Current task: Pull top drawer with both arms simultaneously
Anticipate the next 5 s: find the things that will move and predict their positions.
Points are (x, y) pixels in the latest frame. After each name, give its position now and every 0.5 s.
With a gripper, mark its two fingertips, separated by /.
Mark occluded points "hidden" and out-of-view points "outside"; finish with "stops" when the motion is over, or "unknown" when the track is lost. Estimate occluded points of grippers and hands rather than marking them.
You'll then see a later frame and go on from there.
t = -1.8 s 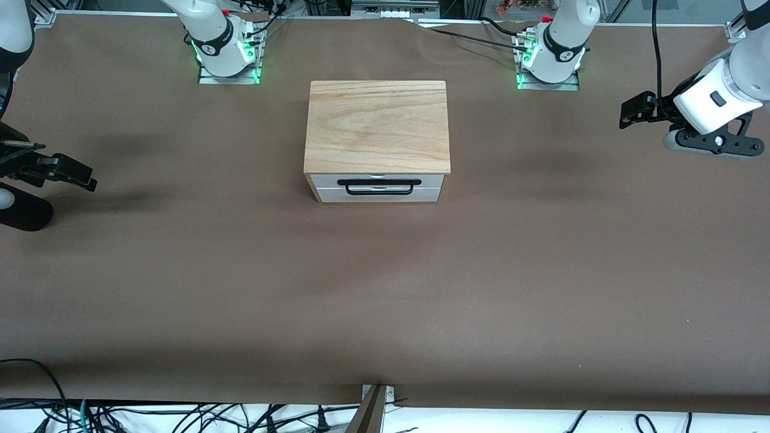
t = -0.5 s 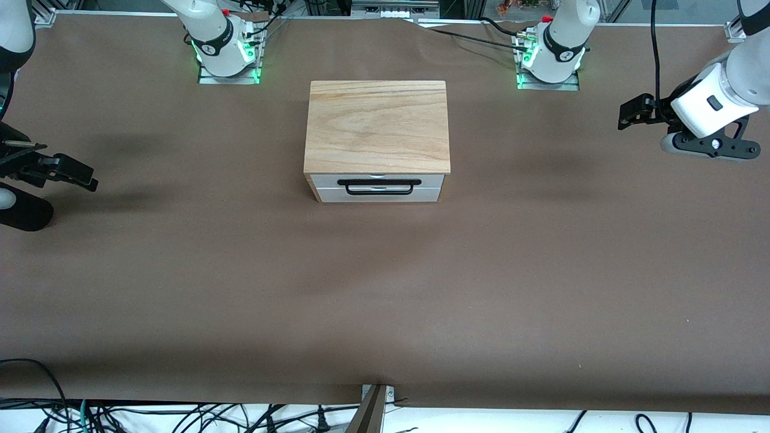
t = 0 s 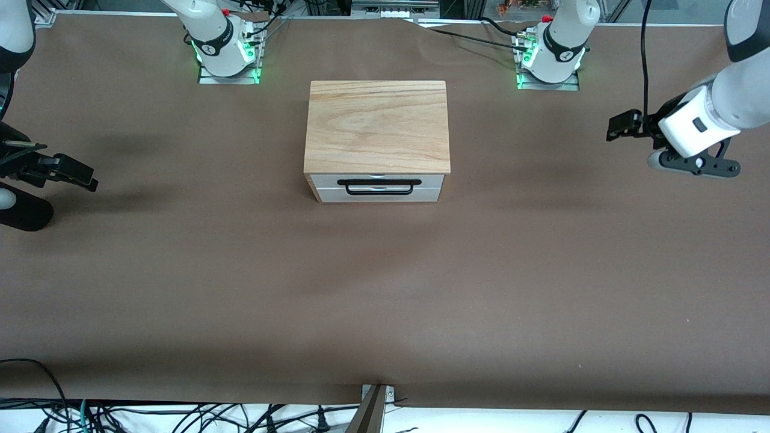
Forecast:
robot's left gripper: (609, 136)/(652, 143) (583, 175)/(622, 180) (537, 199)/(568, 202) (492, 190)/(514, 201) (463, 192)/(472, 205) (440, 182)/(440, 193) (429, 185)/(428, 194) (415, 181)/(414, 189) (408, 182)/(407, 188) stops
robot's right gripper: (46, 183)/(93, 187) (46, 183)/(93, 187) (49, 185)/(95, 188) (95, 199)/(137, 200) (168, 218)/(198, 217) (217, 230)/(240, 229) (269, 238)/(278, 232) (310, 235)/(316, 226) (330, 230)/(334, 217) (348, 216)/(348, 199) (359, 204)/(357, 186)

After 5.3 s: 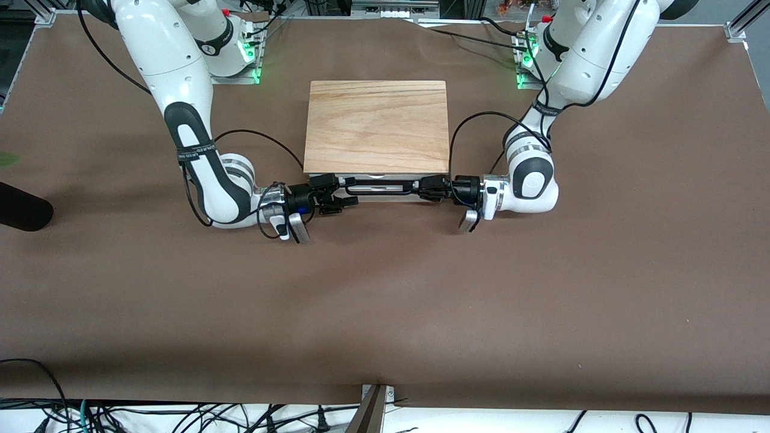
wooden drawer with white front and black handle: (378, 143) (378, 143) (378, 143) (378, 143) (378, 143) (378, 143) (378, 145) (378, 149) (378, 157) (378, 168) (378, 181)
robot's left gripper: (403, 186)/(403, 188) (403, 186)/(403, 188) (403, 186)/(403, 188) (403, 186)/(403, 188) (403, 186)/(403, 188) (403, 186)/(403, 188) (403, 186)/(403, 188) (404, 191)/(404, 194) (405, 200)/(405, 202) (405, 212)/(405, 214) (406, 226)/(406, 228)
robot's right gripper: (359, 198)/(357, 180) (360, 199)/(358, 187) (360, 200)/(358, 188) (361, 196)/(359, 185) (362, 193)/(361, 186) (363, 191)/(362, 187) (363, 191)/(362, 188) (364, 197)/(363, 194) (364, 206)/(364, 203) (364, 219)/(364, 216) (364, 233)/(364, 230)

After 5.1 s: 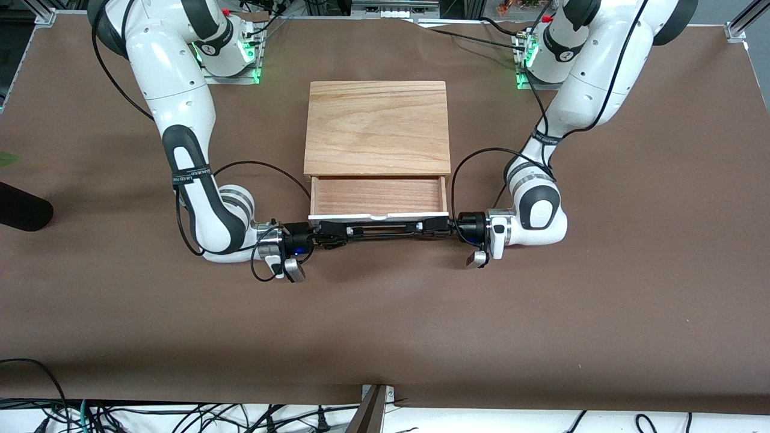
wooden drawer with white front and black handle: (378, 183) (378, 191) (378, 195) stops
robot's left gripper: (406, 228)/(406, 229) (407, 235)/(407, 236) (407, 238)/(407, 239) (428, 249)/(427, 250) (443, 241)/(447, 241) (494, 230)/(508, 233) (567, 187)/(600, 197) (624, 169)/(668, 178) (631, 149)/(676, 155) (629, 147)/(674, 152) (628, 144)/(672, 149)
robot's right gripper: (364, 234)/(364, 232) (365, 242)/(365, 240) (365, 245)/(365, 242) (359, 252)/(359, 250) (323, 286)/(321, 278) (301, 290)/(305, 278) (268, 289)/(280, 280) (237, 279)/(259, 277) (171, 259)/(205, 258) (60, 228)/(107, 230) (19, 165)/(68, 168)

